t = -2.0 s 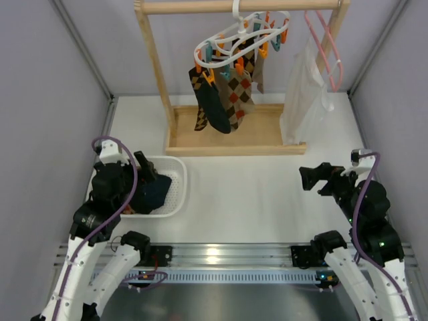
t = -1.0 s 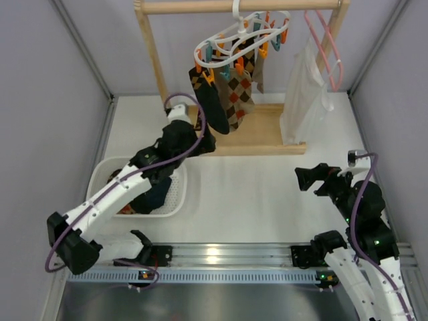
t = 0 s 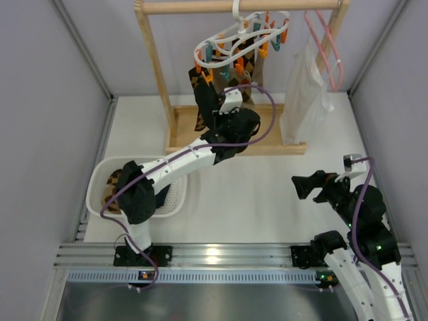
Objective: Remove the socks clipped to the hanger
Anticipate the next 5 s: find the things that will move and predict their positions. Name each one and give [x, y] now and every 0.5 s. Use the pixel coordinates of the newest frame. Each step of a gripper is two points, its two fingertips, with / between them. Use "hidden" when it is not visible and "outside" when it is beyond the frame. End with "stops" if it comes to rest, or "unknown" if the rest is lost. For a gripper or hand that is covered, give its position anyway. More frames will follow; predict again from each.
dark navy sock: [208, 106] [204, 108] [205, 112] [205, 114] [207, 114] [207, 115] [206, 115] [210, 112] [216, 112] [225, 113] [234, 114]
brown checkered sock: [199, 99] [206, 92] [202, 95] [202, 97] [201, 98] [201, 96] [198, 98] [202, 98] [202, 98] [204, 100] [206, 103]
brown argyle sock: [245, 64] [246, 61] [240, 61] [237, 62] [237, 62] [234, 67] [233, 68] hidden hidden hidden hidden
robot's left gripper: [214, 116]/[217, 116] [207, 132]/[207, 132] [211, 136]/[211, 136] [213, 136]/[213, 136] [213, 136]/[213, 136] [211, 135]/[211, 135] [209, 136]/[209, 136] [213, 135]/[213, 135] [219, 132]/[219, 132] [233, 132]/[233, 132] [245, 131]/[245, 131]
robot's right gripper: [294, 176]/[316, 175] [282, 157]/[300, 152] [231, 93]/[248, 89] [205, 88]/[221, 84] [203, 80]/[215, 77] [204, 77]/[207, 77] [196, 78]/[214, 75] [202, 76]/[220, 73] [212, 79]/[228, 76] [218, 88]/[238, 82] [222, 83]/[241, 77]

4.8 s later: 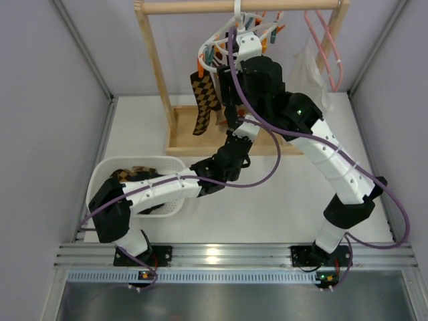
dark navy sock: [233, 114] [238, 116] [240, 118] [238, 125] [197, 147] [129, 176] [132, 183] [137, 185] stops
brown checkered sock: [204, 102] [210, 107] [213, 108] [212, 105] [212, 109] [214, 108] [213, 107] [213, 107] [213, 107] [222, 109] [233, 110]
tan and red argyle sock: [241, 98] [246, 96] [250, 96] [251, 96] [249, 96] [249, 96] [248, 96] [249, 96] stops
second taupe striped-cuff sock: hidden hidden [245, 54] [246, 54] [243, 54] [241, 54] [241, 54] [241, 54] [241, 54] [241, 54] [232, 54]
robot's left gripper: [241, 132]/[241, 132] [247, 132]/[247, 132] [247, 132]/[247, 132] [242, 139]/[242, 139] [196, 145]/[196, 145] [135, 161]/[135, 161] [136, 180]/[155, 166] [183, 152]/[202, 150] [202, 126]/[210, 128] [226, 132]/[226, 132] [245, 137]/[245, 137]
robot's right gripper: [222, 85]/[242, 79] [223, 84]/[240, 78] [232, 78]/[238, 76] [229, 79]/[235, 77] [217, 91]/[245, 82] [242, 118]/[272, 108] [241, 120]/[270, 111] [238, 141]/[264, 127] [248, 164]/[266, 142] [239, 152]/[257, 131] [230, 84]/[258, 73]

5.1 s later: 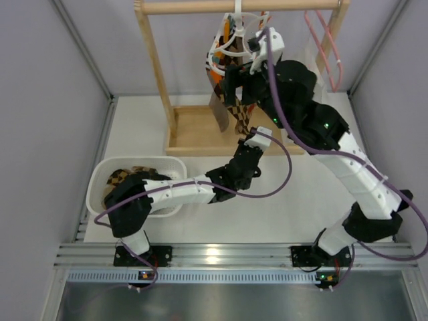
brown checkered sock: [237, 110] hidden hidden hidden hidden [255, 154] [199, 149] [167, 161] [159, 174] [163, 178] [164, 179]
brown argyle sock: [224, 70] [215, 80] [213, 81] [217, 79] [214, 80] [217, 79] [212, 81] [217, 79] stops
tan and red argyle sock: [253, 95] hidden hidden [257, 92] [256, 91] [259, 88] hidden [257, 95] stops
second taupe striped-cuff sock: [229, 54] [214, 55] [213, 56] [220, 54] [211, 56] [216, 54] [208, 59] [220, 55] stops
robot's left gripper: [250, 138]/[250, 138] [263, 141]/[263, 141] [266, 141]/[266, 141] [267, 141]/[267, 141] [267, 141]/[267, 141] [260, 150]/[260, 150] [215, 149]/[215, 149] [168, 159]/[168, 159] [151, 163]/[151, 163] [149, 177]/[169, 168] [184, 151]/[205, 150]
robot's right gripper: [220, 81]/[248, 71] [224, 89]/[249, 79] [233, 85]/[254, 77] [227, 85]/[244, 79] [231, 81]/[241, 77] [230, 80]/[242, 77] [224, 103]/[254, 93] [251, 134]/[278, 121] [240, 141]/[265, 127] [238, 144]/[262, 130] [247, 152]/[272, 139]

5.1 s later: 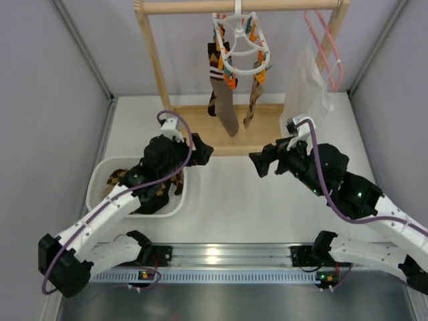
taupe striped-cuff sock: [223, 100] [223, 99] [222, 99] [228, 100] [243, 104] [259, 108] hidden hidden [275, 100] [274, 105] [270, 128]
brown argyle sock: [217, 79] [217, 79] [217, 79] [217, 80] [217, 83] [217, 87] [223, 96] stops
tan and red argyle sock: [255, 95] [255, 95] [255, 95] [257, 93] [262, 88] [266, 84] hidden hidden hidden hidden hidden
second taupe striped-cuff sock: [223, 54] [223, 54] [223, 54] [219, 56] [210, 63] [200, 69] [200, 85] [200, 87] [202, 84] [200, 89] [199, 87]
robot's left gripper: [191, 149]/[212, 149] [214, 123]/[238, 121] [220, 113]/[237, 111] [224, 121]/[224, 121] [241, 135]/[241, 135] [268, 136]/[268, 136] [280, 131]/[280, 131] [285, 131]/[285, 131] [288, 132]/[288, 132] [286, 135]/[286, 135] [285, 142]/[285, 142]
robot's right gripper: [251, 152]/[276, 140] [268, 154]/[295, 145] [265, 157]/[292, 145] [260, 158]/[285, 146] [253, 136]/[279, 124] [234, 105]/[263, 93] [228, 83]/[256, 74] [247, 70]/[271, 64] [247, 63]/[265, 58] [258, 60]/[268, 57] [257, 59]/[263, 58]

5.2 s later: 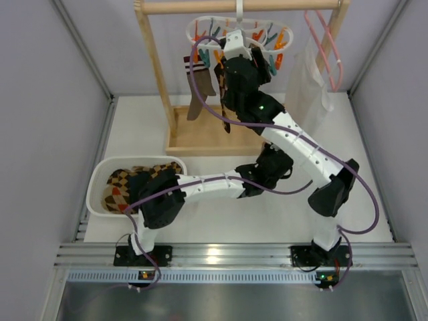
taupe striped-cuff sock: [269, 139] [223, 146] [174, 158] [134, 174] [133, 177] stops
brown argyle sock: [223, 96] [221, 94] [223, 93] [223, 94] [223, 93] [224, 93] [223, 93] [238, 96] [255, 100] [266, 104] [269, 107]
tan and red argyle sock: hidden [253, 80] [257, 80] [255, 80] [255, 80] [256, 80] [254, 80] hidden hidden [229, 70] [240, 69]
second taupe striped-cuff sock: [199, 87] [199, 86] [202, 82] [202, 85] [201, 84] [202, 84] [201, 84] [205, 91] [208, 99] [225, 114] [217, 108]
robot's left gripper: [270, 148]/[270, 148] [234, 151]/[234, 151] [173, 147]/[173, 147] [125, 170]/[141, 159] [166, 151]/[186, 145] [205, 120]/[226, 122] [223, 110]/[225, 111] [245, 123]/[245, 123] [268, 125]/[268, 125] [278, 127]/[278, 127] [278, 127]/[278, 127]
robot's right gripper: [248, 66]/[265, 62] [245, 84]/[278, 76] [247, 114]/[276, 105] [247, 120]/[275, 111] [256, 138]/[283, 130] [269, 155]/[294, 145] [259, 163]/[281, 153] [261, 126]/[286, 117] [235, 84]/[264, 76] [242, 71]/[266, 61] [243, 64]/[262, 57]

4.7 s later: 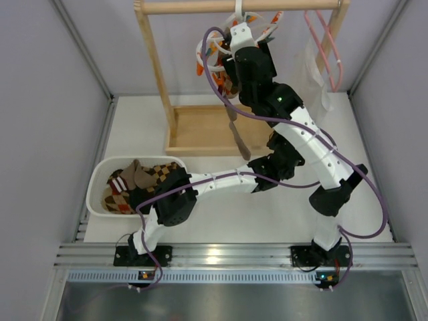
brown argyle sock: [269, 106] [269, 107] [274, 125] [259, 143] hidden [160, 152] [138, 172] [134, 175] stops
tan and red argyle sock: [229, 70] [246, 68] [238, 71] hidden [240, 70] stops
second taupe striped-cuff sock: [233, 120] [208, 102] [217, 108] [208, 105] [223, 115] [216, 112] [226, 117] [222, 114] [226, 117] [223, 114] [227, 118]
robot's left gripper: [278, 127]/[278, 127] [278, 129]/[278, 129] [278, 130]/[278, 130] [264, 142]/[264, 142] [223, 154]/[223, 154] [166, 154]/[166, 154] [143, 173]/[143, 173] [136, 188]/[146, 178] [122, 175]/[139, 158] [173, 159]/[193, 153] [217, 142]/[242, 142]
robot's right gripper: [243, 68]/[264, 60] [243, 65]/[258, 59] [246, 63]/[251, 60] [239, 73]/[261, 64] [255, 107]/[286, 98] [262, 134]/[289, 127] [259, 139]/[285, 131] [257, 143]/[283, 135] [258, 142]/[284, 135] [263, 153]/[288, 145] [269, 158]/[295, 151]

